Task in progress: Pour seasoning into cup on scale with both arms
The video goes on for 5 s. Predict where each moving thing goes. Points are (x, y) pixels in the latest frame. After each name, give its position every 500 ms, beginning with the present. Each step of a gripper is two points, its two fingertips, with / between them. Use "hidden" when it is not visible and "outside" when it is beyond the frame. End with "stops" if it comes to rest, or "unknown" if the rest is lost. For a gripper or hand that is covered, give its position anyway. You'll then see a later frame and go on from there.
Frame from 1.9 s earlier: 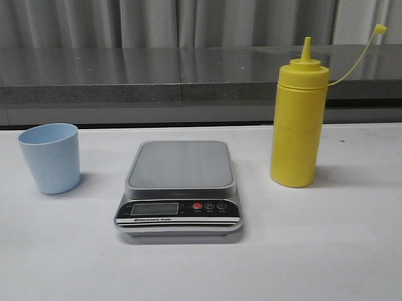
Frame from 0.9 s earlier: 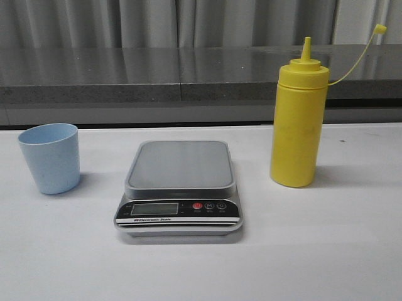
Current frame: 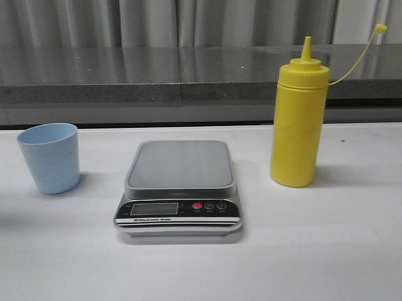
light blue cup: (51, 158) (51, 158) (51, 158) (51, 158) (54, 146) (111, 91) (174, 109) (180, 134) stops
robot's left gripper: outside outside/(12, 83) outside/(29, 122) (6, 150)/(34, 147) (25, 131)/(27, 131) (88, 69)/(90, 69) (160, 91)/(162, 91) (164, 109)/(166, 109) (163, 109)/(168, 110) (150, 108)/(180, 112) (136, 60)/(168, 61)

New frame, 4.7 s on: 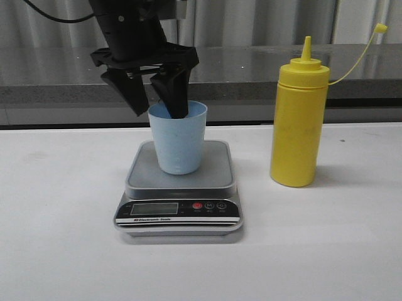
robot's left gripper: (148, 109)/(178, 114) (95, 18)/(128, 16) outside outside outside outside stops
robot's right gripper: outside outside outside outside outside outside outside outside outside (391, 42)/outside (369, 94)/outside

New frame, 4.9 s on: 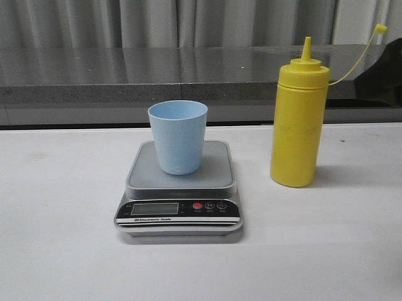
yellow squeeze bottle: (299, 121) (299, 121) (299, 121) (299, 121) (299, 121) (299, 121) (300, 121) (301, 113) (298, 94) (283, 77) (270, 66)
robot's right gripper: (378, 86)/outside (329, 122)/(378, 110) (293, 131)/(335, 119) (280, 109)/(321, 99) (275, 122)/(315, 112) (273, 111)/(313, 103) (274, 117)/(306, 110) (275, 111)/(306, 104) (275, 92)/(306, 78) (253, 84)/(271, 58) (249, 92)/(253, 58)

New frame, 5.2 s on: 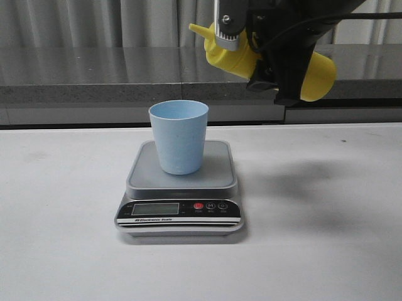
yellow squeeze bottle: (269, 61) (276, 77) (267, 79) (265, 81) (268, 81) (277, 66) (289, 72) (293, 79) (292, 78) (293, 75) (300, 73)
robot's right gripper: (253, 82)/(252, 46) (265, 97)/(255, 63) (258, 103)/(242, 71) (261, 100)/(243, 69) (254, 101)/(249, 67) (248, 70)/(272, 46) (265, 78)/(293, 65) (265, 84)/(292, 75) (263, 84)/(290, 74) (262, 84)/(289, 74) (272, 74)/(299, 64)

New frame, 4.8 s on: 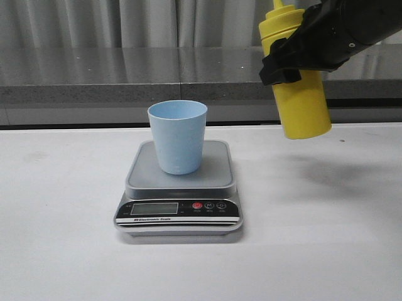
yellow squeeze bottle: (295, 70) (306, 78) (314, 88) (306, 108) (308, 121) (310, 127) (313, 128) stops
robot's right gripper: (266, 76)/(293, 66) (287, 88)/(318, 79) (286, 79)/(318, 71) (279, 106)/(309, 97) (281, 118)/(311, 110) (280, 125)/(312, 116) (277, 122)/(315, 112) (301, 126)/(343, 114) (362, 111)/outside outside outside

